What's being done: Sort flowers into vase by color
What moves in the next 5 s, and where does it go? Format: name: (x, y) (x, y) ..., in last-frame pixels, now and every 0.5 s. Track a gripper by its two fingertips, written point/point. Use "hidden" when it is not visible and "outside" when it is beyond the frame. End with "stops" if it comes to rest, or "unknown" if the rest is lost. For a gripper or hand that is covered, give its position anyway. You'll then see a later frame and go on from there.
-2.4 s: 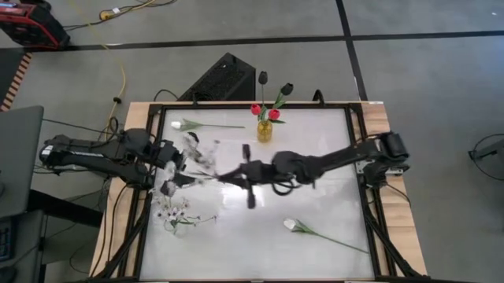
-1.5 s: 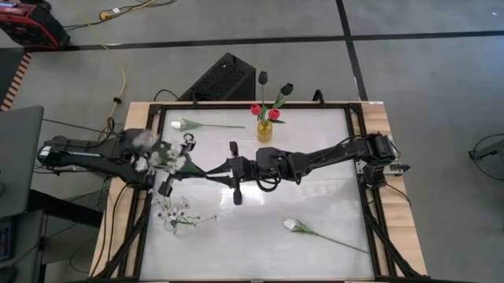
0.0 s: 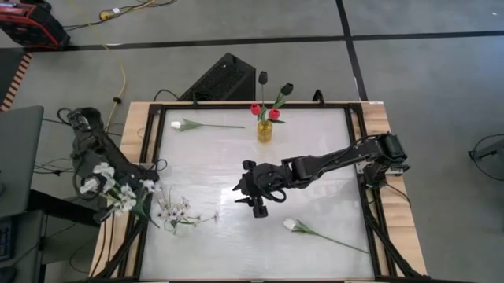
white blossom sprig with leaves: (123, 195) (126, 186) (135, 190) (142, 195) (146, 199) (150, 203) (156, 208) stops
robot's left gripper: (149, 220)/(149, 220) (151, 211)/(151, 211) (155, 213)/(155, 213) (161, 218)/(161, 218) (162, 219)/(159, 222) (165, 216)/(158, 223) (159, 218)/(153, 224) (156, 219)/(151, 224) (153, 201)/(148, 207) (154, 186)/(148, 193) (157, 157)/(153, 165)
robot's right gripper: (235, 202)/(233, 191) (238, 208)/(235, 197) (240, 211)/(237, 200) (240, 211)/(237, 200) (239, 211)/(237, 200) (238, 211)/(236, 200) (237, 210)/(234, 199) (237, 210)/(234, 198) (239, 210)/(236, 199) (243, 209)/(240, 198) (245, 209)/(243, 198)

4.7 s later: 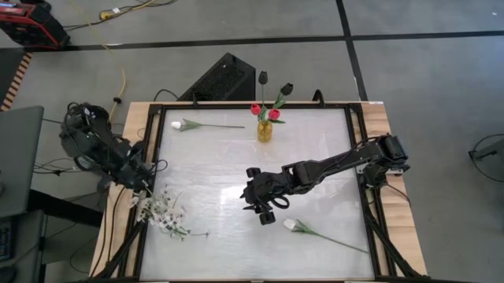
robot's left gripper: (152, 179)/(147, 186) (162, 137)/(163, 144) (172, 144)/(175, 152) (187, 132)/(189, 141) (195, 136)/(196, 145) (202, 142)/(203, 150) (205, 132)/(207, 140) (204, 133)/(205, 140) (203, 138)/(204, 144) (206, 147)/(205, 154) (206, 150)/(206, 157)
robot's right gripper: (244, 209)/(241, 198) (247, 209)/(244, 198) (254, 208)/(252, 197) (261, 204)/(261, 194) (300, 214)/(301, 204) (313, 228)/(316, 218) (312, 216)/(313, 206) (312, 213)/(313, 203) (318, 228)/(320, 218) (319, 241)/(322, 232) (323, 239)/(324, 236)

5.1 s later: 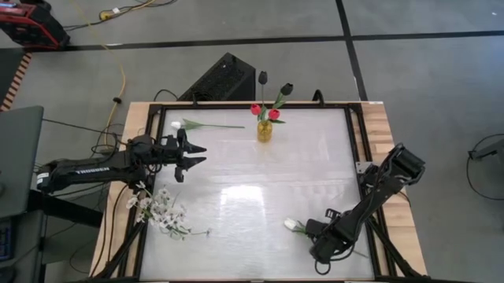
white tulip: (323, 237) (290, 221) (258, 205) (235, 156) (206, 149) (198, 145) (198, 144) (196, 142) (158, 146) (128, 162) (115, 190)
robot's left gripper: (206, 150)/(206, 157) (206, 150)/(206, 157) (205, 148)/(205, 154) (197, 147)/(195, 154) (203, 151)/(201, 158) (205, 153)/(203, 161) (205, 156)/(204, 157) (203, 156)/(203, 156) (180, 150)/(180, 150) (141, 180)/(141, 180) (130, 218)/(130, 218)
robot's right gripper: (322, 237)/(322, 237) (275, 219)/(275, 219) (243, 214)/(243, 214) (229, 164)/(229, 163) (206, 156)/(206, 156) (198, 153)/(198, 152) (199, 150)/(199, 149) (200, 155)/(199, 150) (211, 174)/(209, 162) (216, 193)/(212, 183) (218, 201)/(214, 191)

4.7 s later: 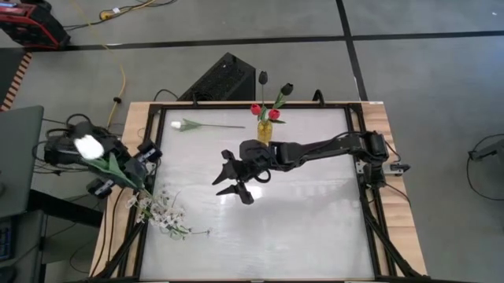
white tulip: (118, 170) (112, 203) (112, 234) (122, 250) (132, 249) (141, 248) (148, 244) (154, 239) (164, 231) (176, 231) (176, 230)
robot's left gripper: (139, 188)/(139, 188) (118, 222)/(118, 222) (138, 241)/(138, 241) (135, 250)/(135, 250) (147, 246)/(147, 246) (151, 244)/(151, 244) (153, 243)/(153, 243) (157, 239)/(157, 239) (161, 233)/(160, 235) (163, 230)/(161, 234) (148, 230)/(145, 234)
robot's right gripper: (217, 196)/(213, 186) (219, 204)/(214, 194) (224, 217)/(220, 207) (227, 222)/(223, 211) (227, 221)/(223, 211) (226, 223)/(221, 213) (215, 232)/(208, 220) (195, 231)/(189, 219) (186, 233)/(180, 221) (201, 231)/(194, 220) (220, 226)/(212, 215)

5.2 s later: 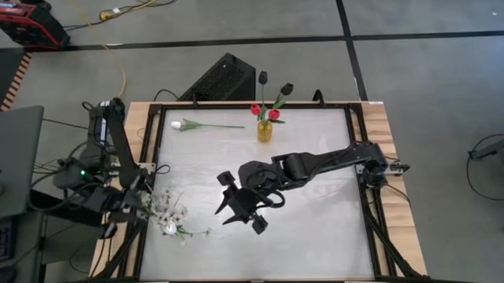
white tulip: (206, 126) (206, 126) (206, 126) (206, 126) (206, 126) (206, 126) (208, 136) (209, 146) (211, 161) (214, 184) (219, 189)
robot's left gripper: (149, 216)/(147, 221) (182, 176)/(182, 180) (191, 126)/(193, 129) (212, 110)/(214, 112) (214, 116)/(215, 123) (207, 119)/(208, 127) (202, 126)/(202, 130) (203, 135)/(203, 136) (208, 168)/(208, 168) (214, 184)/(214, 184) (215, 189)/(215, 189)
robot's right gripper: (223, 223)/(216, 213) (229, 212)/(226, 208) (242, 203)/(241, 201) (258, 209)/(258, 207) (267, 220)/(266, 218) (268, 220)/(267, 218) (269, 221)/(268, 219) (264, 222)/(263, 220) (252, 216)/(251, 213) (249, 208)/(247, 200) (245, 195)/(244, 183)

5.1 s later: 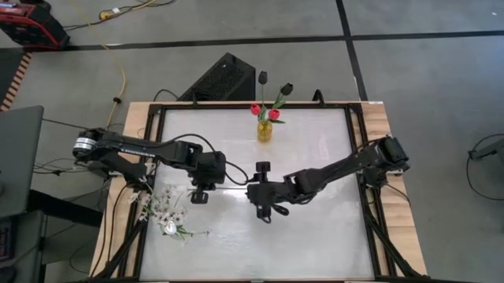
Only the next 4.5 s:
white tulip: (220, 189) (220, 189) (221, 191) (225, 199) (229, 175) (234, 143) (218, 138) (196, 141) (191, 141) (190, 143)
robot's left gripper: (215, 189)/(215, 189) (215, 189)/(215, 189) (215, 189)/(215, 190) (213, 185)/(210, 193) (218, 166)/(216, 175) (209, 137)/(211, 146) (209, 145)/(208, 154) (215, 145)/(214, 154) (211, 144)/(211, 150) (211, 147)/(211, 147)
robot's right gripper: (246, 193)/(246, 182) (249, 192)/(250, 184) (252, 189)/(252, 189) (257, 195)/(257, 194) (266, 184)/(266, 183) (275, 164)/(275, 163) (252, 157)/(252, 157) (228, 160)/(228, 159) (225, 160)/(225, 159) (224, 163)/(226, 156)

